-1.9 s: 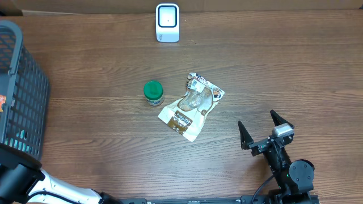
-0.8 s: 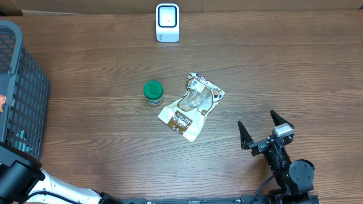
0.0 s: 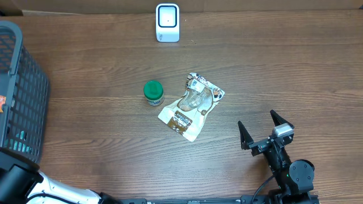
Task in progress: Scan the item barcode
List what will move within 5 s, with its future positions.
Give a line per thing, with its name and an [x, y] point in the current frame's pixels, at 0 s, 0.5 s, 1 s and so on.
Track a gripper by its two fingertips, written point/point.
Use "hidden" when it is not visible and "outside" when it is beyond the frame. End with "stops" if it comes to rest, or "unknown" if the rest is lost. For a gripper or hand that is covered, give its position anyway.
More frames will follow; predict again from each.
small teal tissue pack: hidden hidden hidden hidden [92, 52] hidden [223, 103] [227, 108] stops
robot's left gripper: outside/[6, 140] outside/[3, 150] outside outside [98, 47]/[98, 47] [192, 67]/[192, 67] [224, 96]/[228, 97] [209, 86]/[227, 91] [109, 29]/[145, 24] outside outside

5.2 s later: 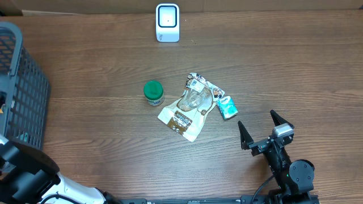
teal wipes packet: [14, 148] [14, 148] [15, 149] [16, 150] hidden [21, 46] [105, 53] [120, 91] [129, 100] [138, 109] [138, 109]
robot's left gripper: outside/[2, 107] [4, 152]/[20, 131] [9, 152]/[23, 135] [14, 143]/[14, 143] outside [30, 19]/[30, 19] [118, 40]/[118, 40] [134, 87]/[135, 87] [139, 96]/[147, 94] [107, 37]/[139, 30] outside/[3, 21]

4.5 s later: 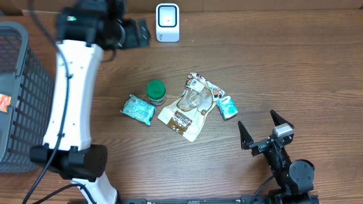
small orange pack: [3, 103] [3, 103] [3, 102] [2, 102] hidden hidden hidden hidden hidden [8, 53] [130, 43]
robot's left gripper: [107, 37]/[139, 30] outside/[3, 21] outside outside/[8, 98] outside/[10, 102] [5, 106]/[17, 98] outside/[10, 97] [4, 102]/[4, 102] outside [14, 42]/[15, 42] [153, 57]/[153, 57]

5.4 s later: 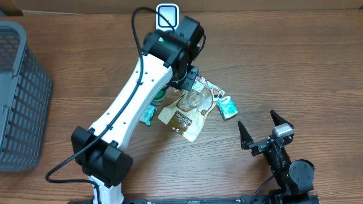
robot's left gripper: [180, 83]/[180, 84] [175, 93]/[186, 95] [165, 84]/[184, 87] [83, 61]/[116, 55] [52, 66]/[84, 56] stops
robot's right gripper: [239, 124]/[268, 113] [239, 124]/[268, 113] [239, 124]/[268, 113] [239, 124]/[268, 113] [239, 124]/[268, 113] [240, 124]/[268, 113] [235, 128]/[261, 114] [237, 117]/[265, 103] [224, 109]/[248, 105] [238, 104]/[246, 105] [234, 107]/[240, 109]

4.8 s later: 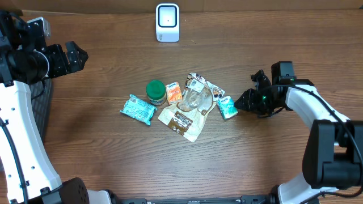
small teal tissue pack: [227, 108] [226, 108] [226, 108] [225, 88] [225, 67] [219, 54] [197, 70] [195, 52] [185, 39] [176, 27] [168, 17]
robot's right gripper: [235, 106]/[242, 107] [232, 111]/[237, 112] [231, 113]/[231, 113] [226, 92]/[226, 92] [229, 71]/[229, 71] [225, 64]/[225, 64] [203, 81]/[203, 81] [200, 55]/[200, 55] [180, 7]/[181, 7] [175, 13]/[175, 13] [175, 20]/[175, 20]

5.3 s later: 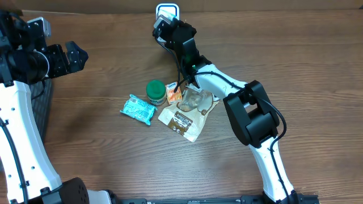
small teal tissue pack: [168, 17] [171, 17] [158, 13] [219, 58] [269, 97] [272, 109] stops
small orange pack: [174, 93] [174, 93] [174, 93] [174, 93] [174, 93] [174, 93] [174, 93] [174, 93] [174, 93] [173, 95] [188, 67]
robot's right gripper: [174, 20]/[174, 20] [176, 20]/[176, 19] [171, 19]/[171, 19] [264, 70]/[264, 70] [271, 104]/[272, 104] [267, 98]/[280, 106] [196, 69]/[207, 70] [174, 88]/[182, 89] [176, 93]/[181, 94] [177, 97]/[177, 97] [196, 67]/[196, 67]

